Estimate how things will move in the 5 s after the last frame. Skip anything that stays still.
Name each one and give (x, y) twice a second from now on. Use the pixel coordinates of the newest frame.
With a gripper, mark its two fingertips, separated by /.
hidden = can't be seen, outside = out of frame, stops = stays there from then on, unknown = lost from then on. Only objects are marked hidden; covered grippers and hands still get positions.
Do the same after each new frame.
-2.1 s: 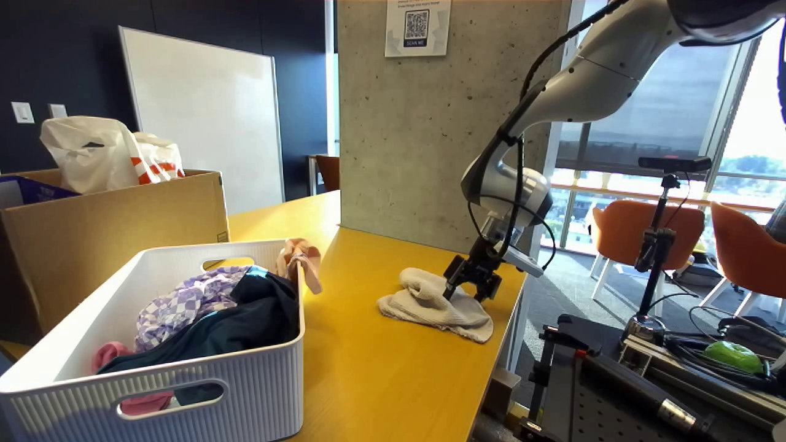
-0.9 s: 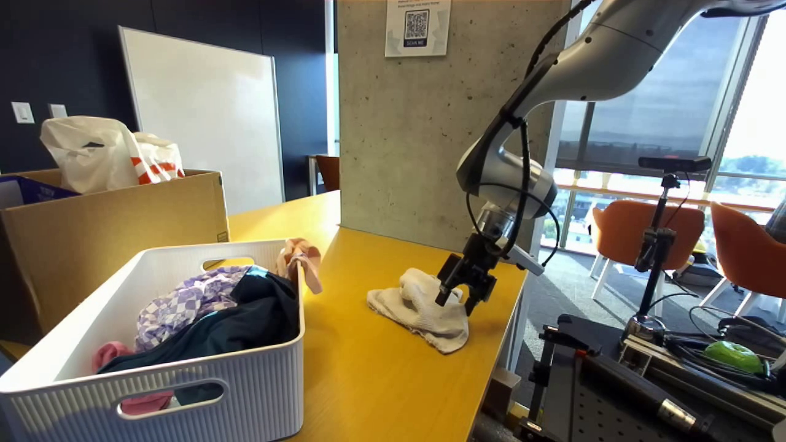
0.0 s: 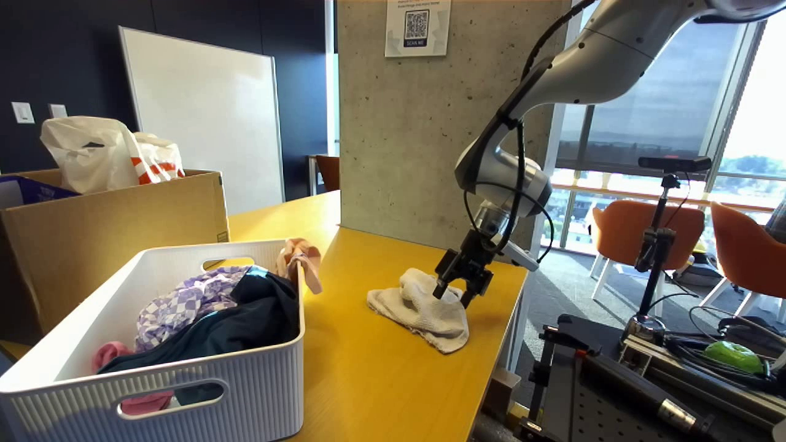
beige towel: (422, 309) (419, 309) (421, 308) (436, 301) (464, 288) (462, 284) (459, 281) (457, 287) (456, 302) stops
gripper: (461, 308)/(438, 299) (454, 314)/(439, 308) (448, 313)/(446, 312) (463, 287)/(462, 287) (503, 242)/(502, 242) (504, 205)/(502, 205) (454, 232)/(453, 232) (452, 257)/(450, 257) (485, 255)/(475, 252) (488, 241)/(465, 236) (469, 267)/(444, 265)

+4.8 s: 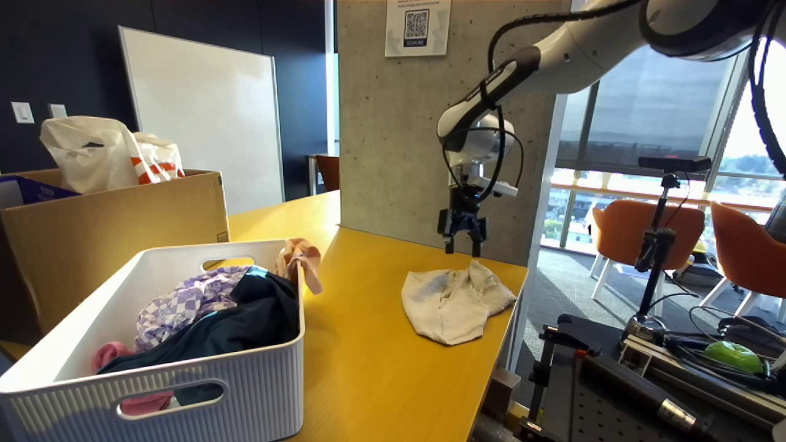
gripper: (477, 257)/(452, 255) (457, 270)/(432, 270) (445, 280)/(420, 281) (441, 283)/(416, 284) (443, 277)/(418, 278) (450, 279)/(424, 281) (453, 280)/(427, 282) (449, 284)/(431, 285) (441, 287)/(438, 288) (433, 273)/(432, 273) (405, 253)/(404, 253)

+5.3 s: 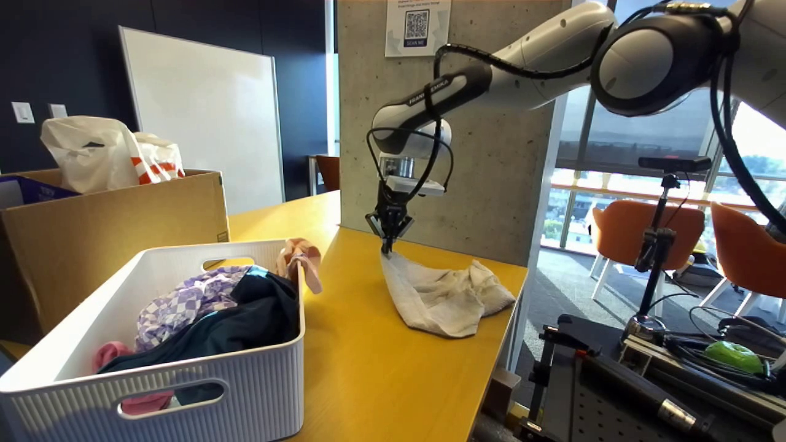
beige towel: (445, 295) (442, 296) (442, 296) (442, 296) (442, 296) (441, 296) (429, 298) (415, 301) (407, 302) stops
gripper: (388, 253)/(387, 254) (385, 244)/(377, 244) (409, 230)/(384, 231) (435, 245)/(406, 248) (438, 282)/(410, 288) (438, 297)/(411, 305) (429, 296)/(402, 305) (410, 299)/(383, 309) (401, 299)/(374, 309) (416, 277)/(388, 285) (443, 244)/(414, 250)

